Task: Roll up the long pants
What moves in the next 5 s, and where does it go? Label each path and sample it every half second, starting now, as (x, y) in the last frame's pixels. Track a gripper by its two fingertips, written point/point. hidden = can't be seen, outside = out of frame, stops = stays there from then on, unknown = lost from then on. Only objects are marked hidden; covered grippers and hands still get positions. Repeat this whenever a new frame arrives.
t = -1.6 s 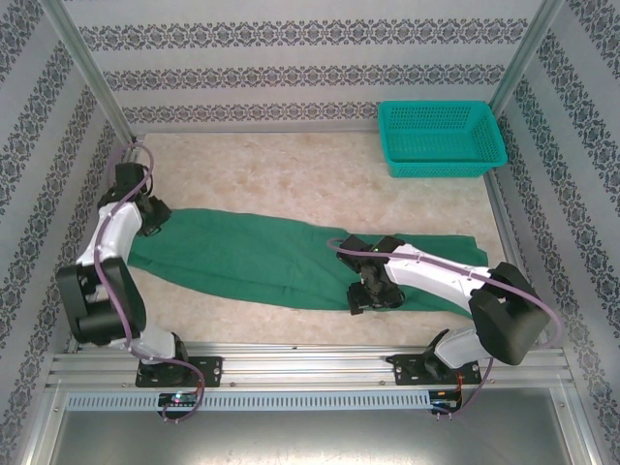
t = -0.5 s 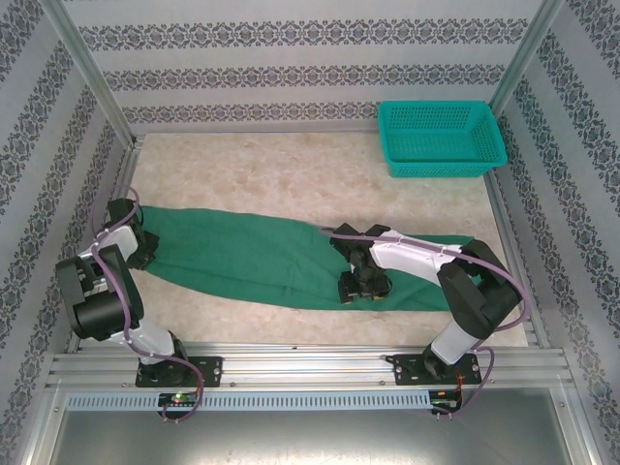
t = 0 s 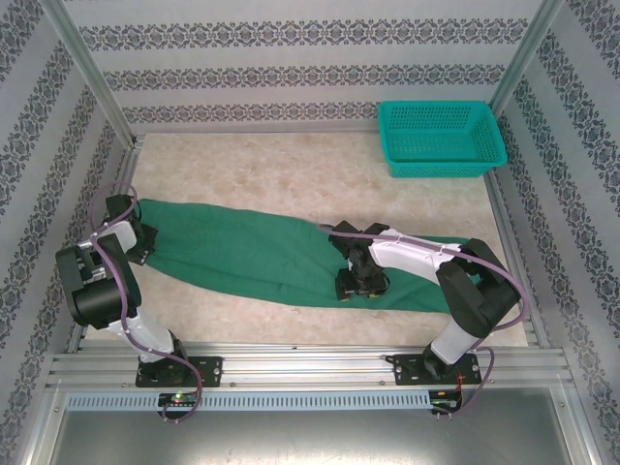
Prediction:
robot's left gripper: (144, 248)/(145, 248) (140, 240)/(140, 240) (125, 220)/(125, 220) (130, 236)/(130, 236) (138, 245)/(138, 245) (126, 242)/(126, 242) (115, 275)/(115, 275) (103, 262)/(108, 248) (144, 259)/(149, 250) (150, 262)/(155, 255) (151, 260)/(155, 254)
robot's right gripper: (346, 298)/(368, 295) (348, 298)/(370, 297) (355, 291)/(378, 292) (356, 290)/(379, 291) (358, 291)/(378, 291) (356, 290)/(376, 291) (361, 286)/(382, 287) (395, 258)/(419, 268) (448, 255)/(466, 273) (465, 239)/(479, 256) (467, 250)/(467, 251)

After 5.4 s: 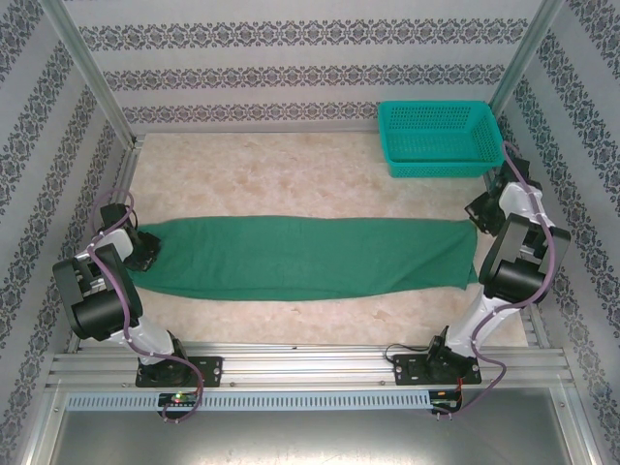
robot's left gripper: (151, 258)/(154, 253) (150, 258)/(154, 253) (151, 257)/(154, 252) (151, 257)/(154, 252) (151, 257)/(154, 252) (151, 257)/(154, 252) (146, 256)/(150, 249) (124, 263)/(132, 247) (130, 279)/(136, 262) (130, 273)/(130, 272) (116, 258)/(116, 258)
robot's right gripper: (478, 225)/(478, 226) (475, 211)/(487, 224) (443, 252)/(455, 260) (445, 264)/(458, 274) (449, 274)/(449, 275) (474, 260)/(475, 260) (465, 271)/(477, 281) (460, 264)/(470, 274) (458, 262)/(469, 272) (463, 266)/(464, 267) (468, 260)/(469, 261)

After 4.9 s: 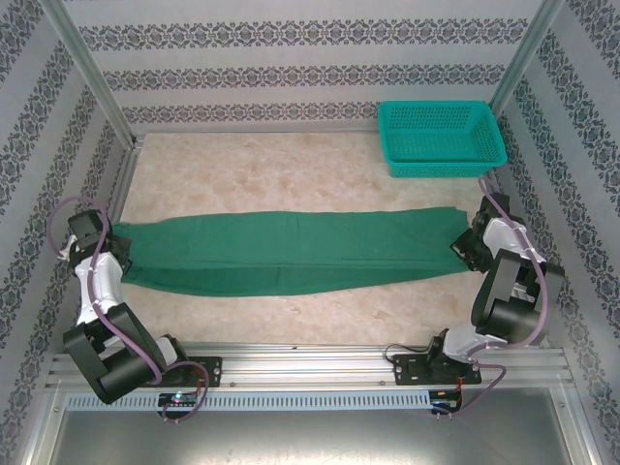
green long pants: (289, 253) (288, 256) (288, 261) (288, 264) (288, 265) (289, 265) (295, 250) (298, 246) (305, 248) (284, 247) (263, 246)
robot's left gripper: (116, 257)/(116, 257) (111, 257)/(111, 257) (102, 258)/(102, 257) (106, 290)/(108, 285) (115, 284)/(116, 277) (151, 273)/(155, 265) (162, 247)/(166, 241) (159, 243)/(165, 233) (153, 238)/(160, 229) (153, 241)/(161, 231) (160, 250)/(166, 240)
robot's right gripper: (467, 261)/(467, 262) (477, 257)/(478, 257) (467, 272)/(467, 272) (465, 274)/(465, 275) (462, 264)/(472, 279) (469, 264)/(482, 284) (468, 264)/(479, 284) (473, 270)/(478, 279) (498, 261)/(499, 262) (397, 211)/(399, 212) (239, 210)/(241, 210)

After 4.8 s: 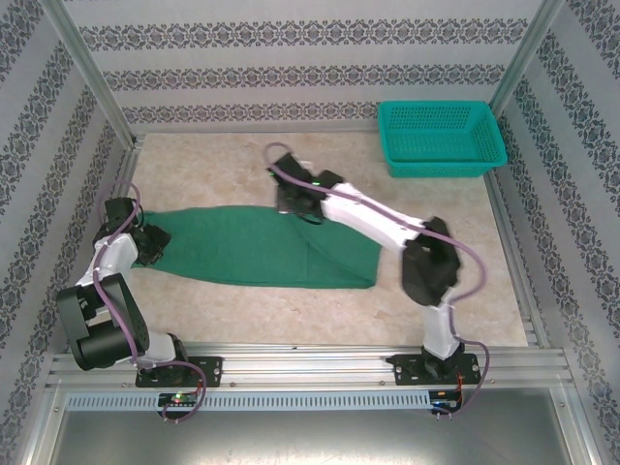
green long pants: (266, 247) (259, 246) (251, 244) (250, 244) (246, 244) (235, 242) (224, 243) (224, 243) (237, 241) (270, 234) (290, 232)
robot's left gripper: (159, 250)/(165, 241) (171, 245)/(178, 233) (217, 224)/(228, 214) (232, 225)/(233, 225) (220, 213)/(221, 213) (171, 218)/(171, 217) (132, 233)/(142, 224) (145, 222)/(156, 212) (177, 246)/(186, 240) (222, 199)/(226, 197) (283, 187)/(291, 187)
robot's right gripper: (292, 201)/(294, 201) (218, 235)/(247, 231) (295, 227)/(324, 231) (298, 227)/(326, 232) (316, 225)/(344, 233) (325, 228)/(352, 237) (322, 235)/(349, 244) (315, 240)/(341, 247) (295, 223)/(315, 228) (324, 261)/(325, 262) (317, 295)/(338, 293)

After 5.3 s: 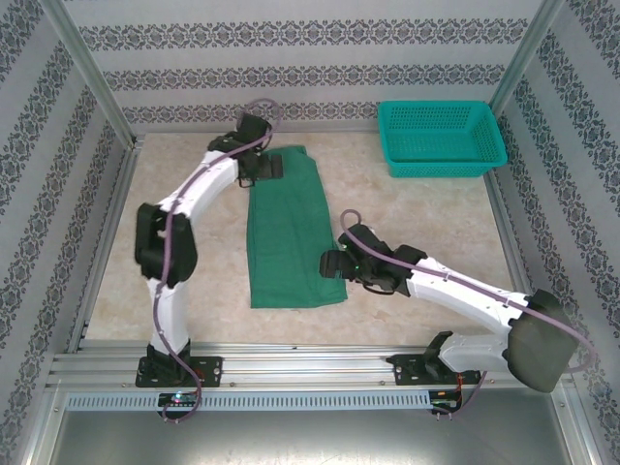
green long pants: (292, 233) (292, 233) (292, 233) (292, 233) (291, 232) (299, 233) (303, 236) stops
robot's left gripper: (241, 174)/(274, 172) (228, 206)/(262, 205) (258, 264)/(283, 292) (276, 282)/(287, 313) (267, 279)/(278, 302) (288, 290)/(291, 295) (296, 301)/(304, 314) (301, 308)/(301, 308) (312, 290)/(312, 291) (311, 288)/(311, 288) (305, 296)/(305, 296)
robot's right gripper: (327, 266)/(360, 270) (334, 264)/(366, 271) (347, 258)/(377, 271) (352, 256)/(380, 271) (357, 252)/(384, 269) (362, 257)/(390, 273) (367, 251)/(396, 267) (370, 254)/(399, 270) (376, 252)/(396, 262) (355, 259)/(380, 271) (357, 285)/(380, 302)

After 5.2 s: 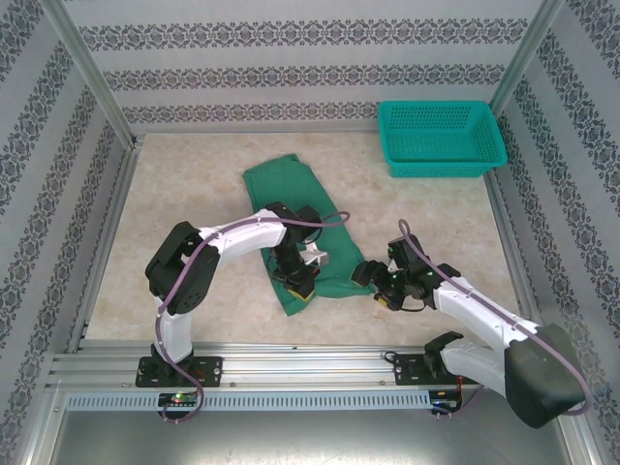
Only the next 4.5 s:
green long pants: (303, 237) (303, 233) (303, 229) (302, 226) stops
robot's left gripper: (305, 299)/(306, 299) (310, 301)/(311, 301) (311, 283)/(311, 283) (297, 273)/(299, 274) (300, 262)/(303, 264) (292, 263)/(296, 265) (292, 261)/(295, 262) (304, 273)/(312, 284) (294, 271)/(301, 286) (295, 271)/(302, 289)
robot's right gripper: (355, 280)/(375, 297) (369, 264)/(369, 264) (363, 242)/(372, 250) (356, 232)/(374, 241) (353, 243)/(356, 244) (343, 258)/(344, 258) (342, 250)/(342, 251) (340, 241)/(341, 241) stops

